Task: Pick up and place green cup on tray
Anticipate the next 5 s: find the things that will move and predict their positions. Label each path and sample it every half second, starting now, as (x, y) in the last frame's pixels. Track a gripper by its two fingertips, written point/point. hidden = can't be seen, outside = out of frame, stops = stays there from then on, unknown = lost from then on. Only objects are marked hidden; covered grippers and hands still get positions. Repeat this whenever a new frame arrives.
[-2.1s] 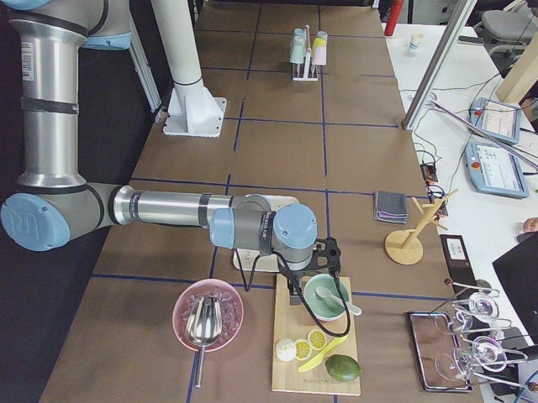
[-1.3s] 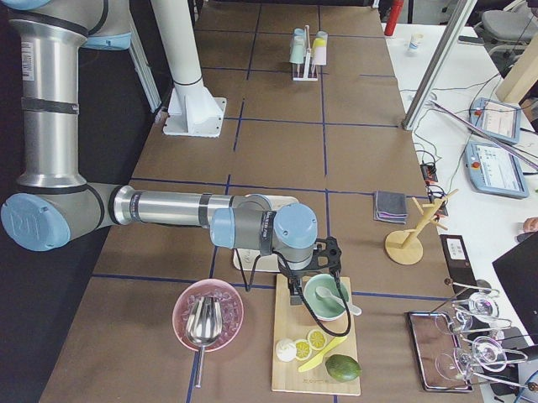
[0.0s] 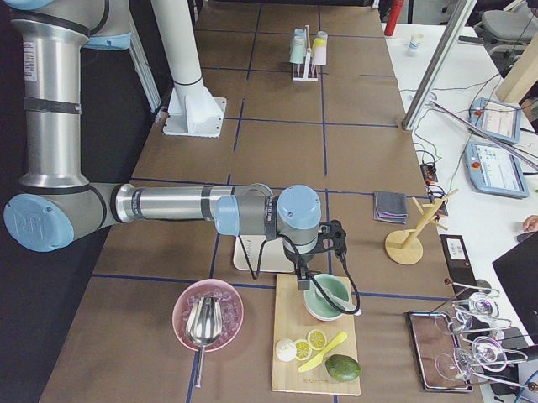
robot's right gripper: (297, 252)/(302, 283) (300, 238)/(303, 268) (295, 231)/(295, 258) (283, 234)/(280, 260) (275, 238)/(271, 263) (268, 248)/(264, 272) (264, 253)/(261, 276) (263, 257)/(260, 276) (262, 258)/(259, 275) stops

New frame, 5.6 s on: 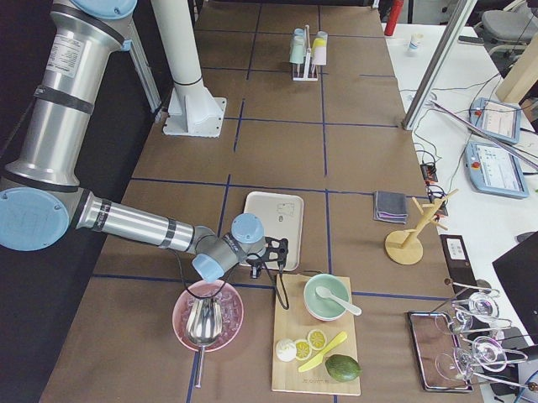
cream rectangular tray: (272, 230) (272, 228) (281, 203) (293, 174) (303, 146) (303, 126) (303, 108) (292, 111) (286, 113) stops
robot's right gripper: (260, 266)/(260, 267) (261, 262)/(261, 263) (264, 242)/(264, 244) (278, 214)/(278, 216) (296, 178)/(296, 179) (299, 148)/(298, 150) (292, 129)/(292, 130) (282, 131)/(282, 131) (280, 131)/(280, 132) (283, 122)/(282, 131) (293, 114)/(291, 132)

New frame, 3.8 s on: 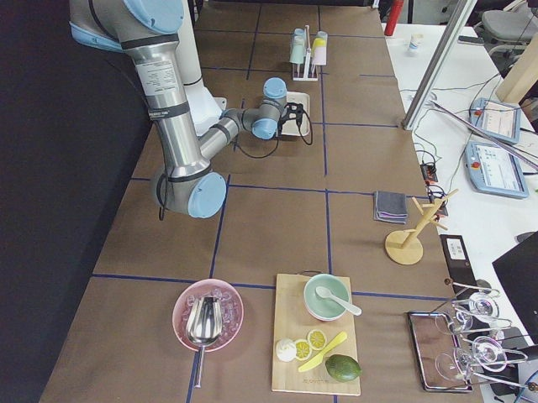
robot's left gripper: outside outside outside outside outside outside/(300, 5) outside/(292, 12) (300, 12)/(285, 21) (295, 23)/(280, 27) (292, 39)/(280, 37) (294, 48)/(283, 43)
robot's right gripper: (280, 132)/(280, 133) (281, 127)/(281, 130) (288, 115)/(287, 133) (299, 114)/(296, 132) (300, 128)/(299, 147) (299, 143)/(299, 162) (298, 153)/(299, 172) stops

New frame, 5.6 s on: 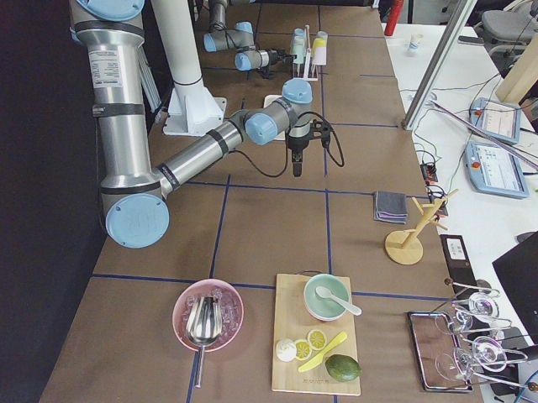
robot's left gripper: (298, 51)/(287, 47) (303, 52)/(291, 48) (304, 52)/(293, 48) (307, 50)/(295, 46) (309, 50)/(297, 46) (308, 49)/(299, 46) (308, 49)/(300, 46) (308, 47)/(300, 43) stops

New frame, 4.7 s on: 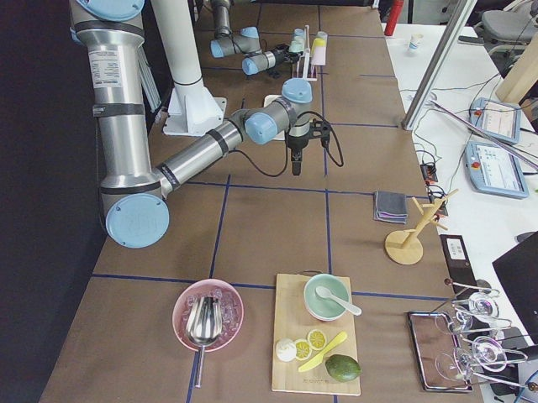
green cup: (296, 49) (297, 47) (297, 44) (299, 41) (301, 36) (306, 22) (306, 23) (303, 32) (303, 42) (300, 55) (296, 70)
robot's left gripper: (304, 48)/(296, 42) (304, 46)/(297, 40) (306, 42)/(298, 37) (309, 38)/(301, 32) (310, 33)/(302, 28) (315, 22)/(306, 17) (318, 8)/(309, 8) (314, 20)/(304, 26) (312, 34)/(302, 45) (315, 60)/(306, 71) (311, 76)/(303, 86)

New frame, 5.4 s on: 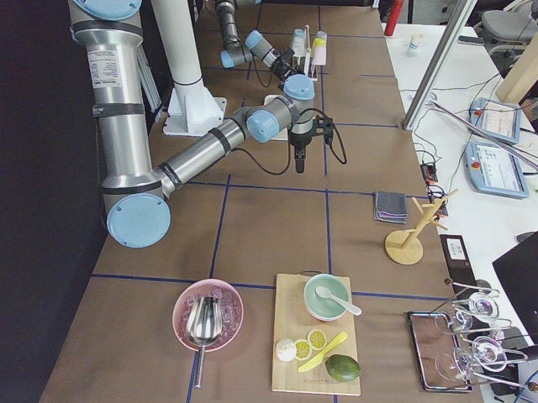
robot's left gripper: (309, 83)/(302, 91) (306, 92)/(298, 100) (305, 98)/(298, 107) (305, 102)/(297, 110) (304, 102)/(297, 111) (304, 101)/(296, 111) (304, 99)/(294, 110) (304, 93)/(294, 103) (313, 76)/(301, 88) (329, 59)/(318, 71) (344, 30)/(335, 39)

